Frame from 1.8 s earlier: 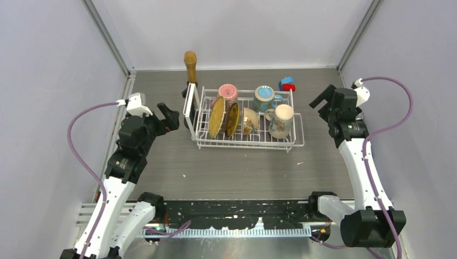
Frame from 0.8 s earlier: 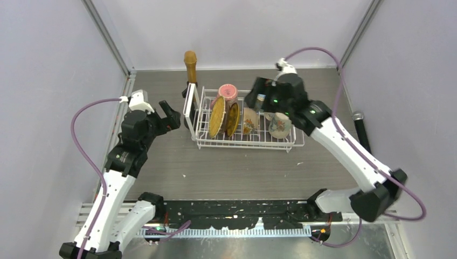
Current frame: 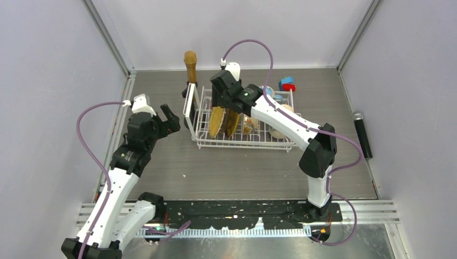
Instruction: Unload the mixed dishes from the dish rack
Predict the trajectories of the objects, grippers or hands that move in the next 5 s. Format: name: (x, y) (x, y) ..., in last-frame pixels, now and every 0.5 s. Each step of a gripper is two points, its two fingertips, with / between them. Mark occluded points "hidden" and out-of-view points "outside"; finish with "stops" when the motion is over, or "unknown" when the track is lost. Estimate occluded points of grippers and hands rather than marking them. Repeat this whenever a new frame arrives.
woven bamboo plate: (216, 117) (216, 117) (215, 117) (215, 117) (217, 113) (225, 109) (220, 110) (211, 112) (207, 109) (195, 105) (171, 110)
robot's left gripper: (157, 124)/(177, 117) (157, 124)/(177, 117) (156, 124)/(177, 117) (155, 124)/(176, 117) (154, 124)/(174, 116) (156, 124)/(177, 116) (179, 113)/(191, 112) (191, 112)/(196, 111) (193, 109)/(193, 109) (179, 109)/(180, 109) (143, 109)/(143, 108)
robot's right gripper: (216, 100)/(230, 100) (215, 102)/(226, 102) (215, 103)/(222, 103) (221, 105)/(223, 105) (221, 99)/(224, 99) (238, 95)/(241, 95) (231, 95)/(233, 95) (224, 97)/(225, 97) (222, 92)/(229, 92) (232, 86)/(248, 92) (239, 88)/(257, 94)

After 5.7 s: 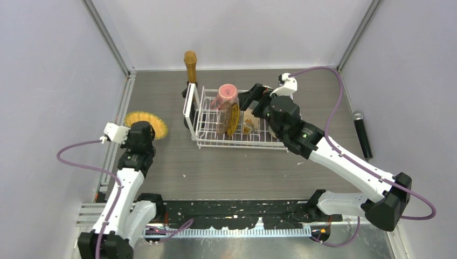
woven bamboo plate: (146, 126) (145, 136) (147, 140) stops
clear pinkish glass plate: (225, 119) (225, 119) (225, 119) (225, 119) (225, 119) (225, 119) (225, 119) (225, 114) (224, 98) (209, 104) (201, 112)
robot's left gripper: (138, 133)/(138, 132) (139, 146)/(139, 145) (139, 157)/(140, 145) (134, 154)/(137, 133) (157, 116)/(169, 103) (156, 116)/(170, 107) (156, 117)/(170, 108) (155, 118)/(169, 109) (161, 115)/(173, 108) (172, 110)/(179, 107) (179, 111)/(183, 110)
robot's right gripper: (240, 94)/(260, 99) (238, 96)/(258, 101) (233, 104)/(254, 107) (229, 104)/(250, 105) (222, 104)/(242, 103) (222, 106)/(234, 105) (229, 106)/(233, 106) (232, 104)/(235, 104) (243, 91)/(244, 91) (228, 95)/(229, 95) (217, 101)/(217, 101)

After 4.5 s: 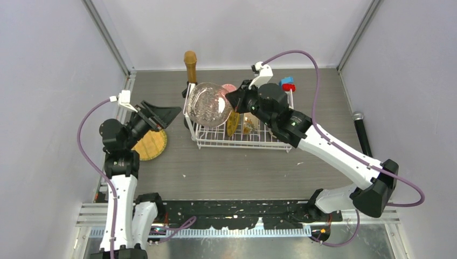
clear pinkish glass plate: (209, 104) (201, 112) (198, 112) (182, 106) (166, 115) (154, 128) (149, 137) (148, 140) stops
robot's left gripper: (172, 110)/(179, 107) (179, 111)/(183, 110) (184, 111)/(184, 111) (168, 111)/(169, 110) (136, 126)/(137, 125) (138, 137)/(139, 137) (138, 141)/(139, 140) (136, 149)/(136, 148) (133, 160)/(140, 141) (142, 137)/(152, 119) (146, 125)/(159, 111)
robot's right gripper: (228, 95)/(228, 95) (217, 101)/(217, 101) (212, 100)/(217, 99) (221, 97)/(242, 95) (234, 92)/(257, 94) (238, 95)/(261, 96) (242, 97)/(265, 99) (242, 97)/(265, 99) (242, 99)/(264, 101) (234, 102)/(256, 102) (229, 104)/(244, 103)

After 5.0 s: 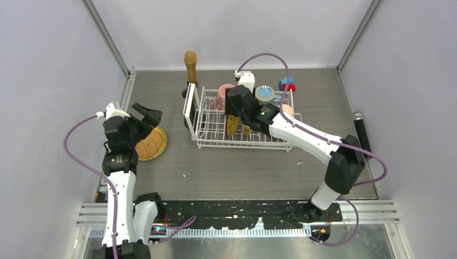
yellow patterned plate with dark rim: (233, 119) (233, 119) (232, 119) (231, 114) (225, 112) (216, 111) (209, 110) (215, 107) (208, 116) (204, 113) (195, 111)
robot's left gripper: (146, 125)/(159, 111) (146, 126)/(159, 113) (146, 126)/(159, 113) (147, 126)/(161, 112) (161, 118)/(173, 110) (181, 116)/(189, 112) (185, 116)/(194, 113) (174, 115)/(187, 113) (182, 111)/(189, 110) (187, 111)/(190, 111) (184, 112)/(184, 112)
robot's right gripper: (229, 104)/(243, 103) (232, 108)/(241, 108) (236, 107)/(239, 107) (240, 105)/(243, 105) (247, 102)/(249, 102) (233, 98)/(235, 98) (220, 99)/(221, 99) (228, 95)/(230, 96) (218, 105)/(219, 105) (213, 101)/(214, 100) (208, 97)/(221, 96)

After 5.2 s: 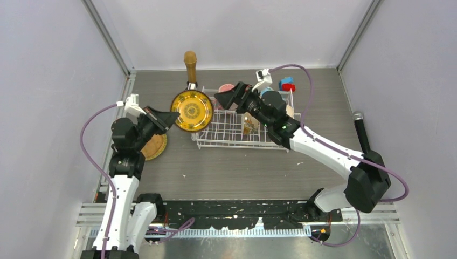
yellow patterned plate with dark rim: (192, 111) (167, 108) (159, 108) (171, 105) (181, 102) (168, 117) (155, 131) (145, 144) (148, 142) stops
gold microphone on black stand: (191, 82) (183, 84) (171, 89) (171, 86) (171, 86) (171, 86) (171, 86) (171, 86) (171, 86) (171, 86) (177, 83)
white side frame of dish rack: (191, 111) (187, 110) (181, 109) (181, 109) (181, 109) (181, 109) (181, 109) (181, 109) (181, 109) (182, 110) (186, 110)
robot's left gripper: (177, 113)/(178, 112) (148, 119)/(148, 118) (148, 117)/(148, 116) (158, 113)/(159, 112) (166, 107)/(167, 106) (117, 122)/(117, 121) (123, 139)/(123, 138) (133, 152)/(133, 151) (131, 159)/(136, 138) (144, 140)/(154, 122) (168, 128)/(183, 115)
robot's right gripper: (216, 94)/(231, 96) (229, 90)/(247, 94) (231, 93)/(249, 96) (235, 92)/(253, 96) (235, 93)/(253, 97) (235, 94)/(253, 98) (236, 97)/(254, 100) (239, 95)/(257, 98) (239, 96)/(258, 100) stops

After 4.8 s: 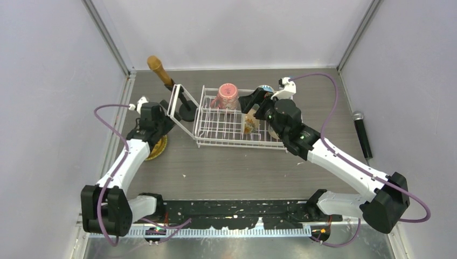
beige floral bowl: (250, 121) (250, 121) (250, 121) (250, 121) hidden hidden hidden (250, 121) (249, 117) (249, 114) (241, 112)
gold microphone on black stand: (171, 87) (183, 79) (189, 74) stops
robot's left gripper: (166, 129)/(180, 116) (173, 125)/(190, 114) (169, 125)/(186, 114) (152, 129)/(171, 116) (140, 127)/(159, 112) (140, 128)/(159, 114) (139, 129)/(158, 115) (137, 129)/(156, 114) (137, 129)/(155, 114) stops
robot's right gripper: (240, 98)/(259, 102) (237, 103)/(257, 106) (234, 111)/(256, 112) (238, 116)/(259, 115) (239, 112)/(257, 110) (247, 111)/(258, 108) (249, 114)/(255, 112) (252, 113)/(256, 112) (255, 111)/(257, 110) stops

